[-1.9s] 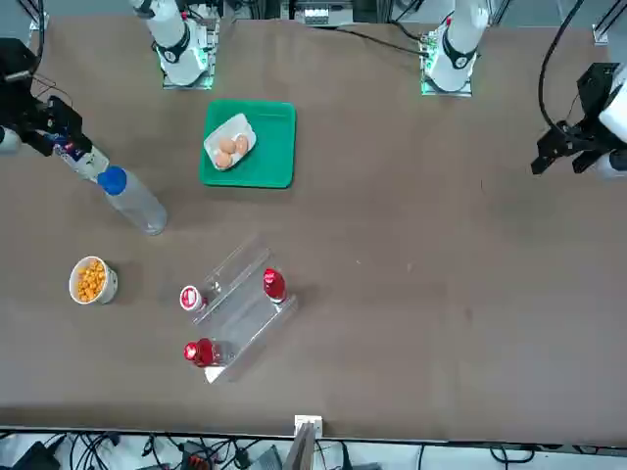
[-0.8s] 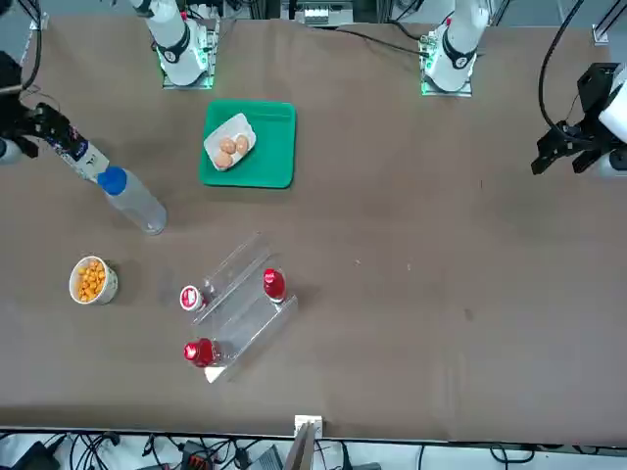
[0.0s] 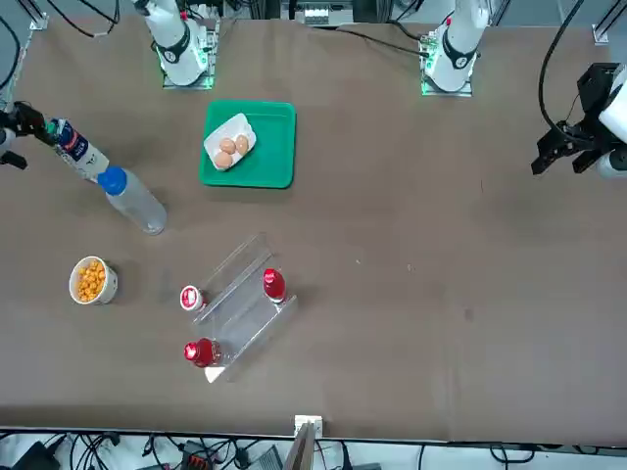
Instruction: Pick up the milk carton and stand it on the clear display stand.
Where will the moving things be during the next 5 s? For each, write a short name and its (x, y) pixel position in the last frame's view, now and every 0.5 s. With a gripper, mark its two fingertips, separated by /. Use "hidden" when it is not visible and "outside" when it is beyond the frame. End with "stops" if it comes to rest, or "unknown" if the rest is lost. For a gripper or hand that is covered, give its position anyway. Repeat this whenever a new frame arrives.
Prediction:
milk carton: (80, 154) (80, 154) (80, 154) (80, 154) (80, 154) (80, 154) (80, 154) (69, 156) (53, 159) (40, 171) (54, 213)
left gripper: (53, 143)/(25, 166) (51, 127)/(29, 157) (55, 116)/(37, 146) (59, 116)/(43, 147) (64, 116)/(50, 147) (69, 118)/(56, 150) (73, 122)/(61, 153) (58, 123)/(46, 154) (37, 122)/(23, 154) (18, 134)/(4, 165) (30, 184)/(16, 208)

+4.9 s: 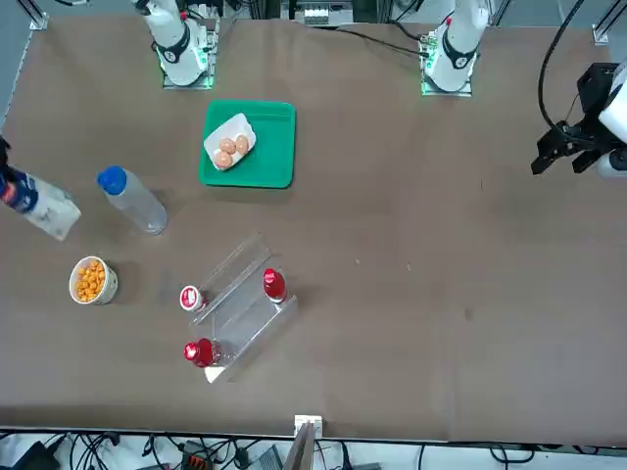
milk carton: (38, 203) (100, 244) (156, 253) (193, 262) (209, 270) (221, 282) (226, 293) stops
left gripper: (12, 172)/(0, 196) (84, 217)/(65, 245) (150, 228)/(131, 257) (193, 238)/(174, 267) (212, 249)/(193, 277) (225, 262)/(207, 289) (230, 272)/(212, 299) (232, 274)/(212, 301) (235, 271)/(209, 303) (236, 270)/(206, 302) (229, 261)/(197, 288)

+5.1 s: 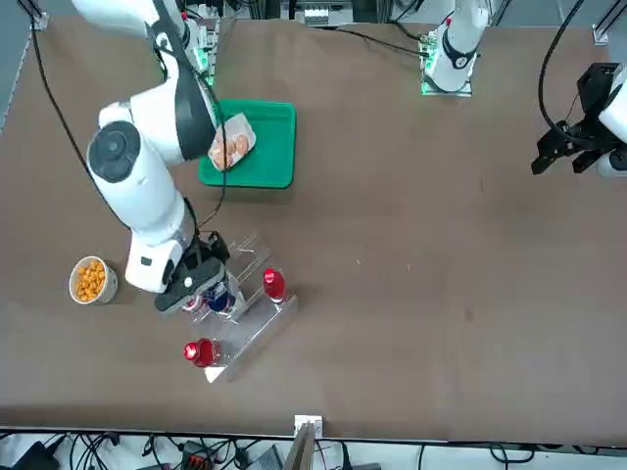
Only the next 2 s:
left gripper: (227, 258)/(194, 284) (180, 238)/(140, 259) (138, 216)/(95, 234) (90, 190)/(46, 201) (73, 168)/(29, 176)

